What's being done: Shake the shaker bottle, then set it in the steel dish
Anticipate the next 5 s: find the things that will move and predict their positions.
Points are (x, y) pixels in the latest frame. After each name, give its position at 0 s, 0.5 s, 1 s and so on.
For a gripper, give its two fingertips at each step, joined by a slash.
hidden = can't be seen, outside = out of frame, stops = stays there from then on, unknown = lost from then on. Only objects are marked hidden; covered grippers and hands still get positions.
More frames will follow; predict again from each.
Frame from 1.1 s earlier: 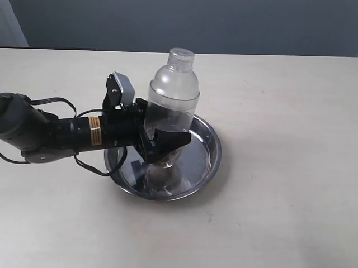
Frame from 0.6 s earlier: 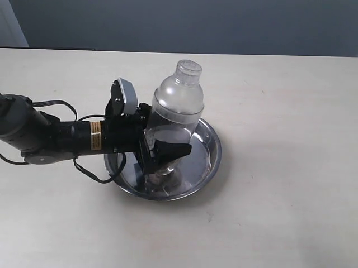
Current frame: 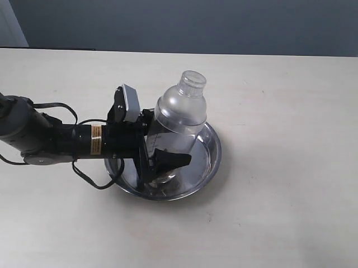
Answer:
clear plastic shaker bottle: (176, 128) (174, 127) (182, 129) (187, 134) (174, 135) (168, 138) (162, 142) (163, 143) (165, 143) (161, 142) (166, 143)
black robot gripper: (191, 159)/(179, 126) (188, 157)/(178, 126) (189, 160)/(176, 125) (190, 149)/(173, 116) (194, 122)/(172, 101) (197, 105)/(175, 98) (200, 87)/(179, 94) (210, 44)/(187, 58) outside (149, 76)/(105, 66) (210, 119)/(167, 103)

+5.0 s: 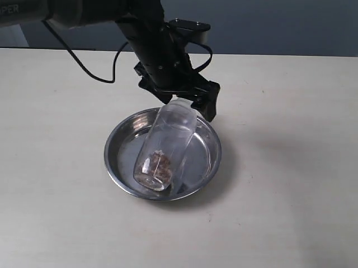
clear plastic shaker bottle: (166, 143) (163, 137) (167, 124) (182, 103) (184, 116) (189, 121) (192, 117) (190, 119) stops
black robot gripper: (210, 119)/(167, 103) (194, 120)/(161, 101) (193, 114)/(164, 94) (192, 106)/(183, 88) (188, 131)/(188, 107) (189, 142)/(190, 116) (194, 139)/(188, 115) (171, 140)/(159, 116) (70, 157)/(89, 108) (0, 178)/(24, 126) (0, 177)/(8, 136)

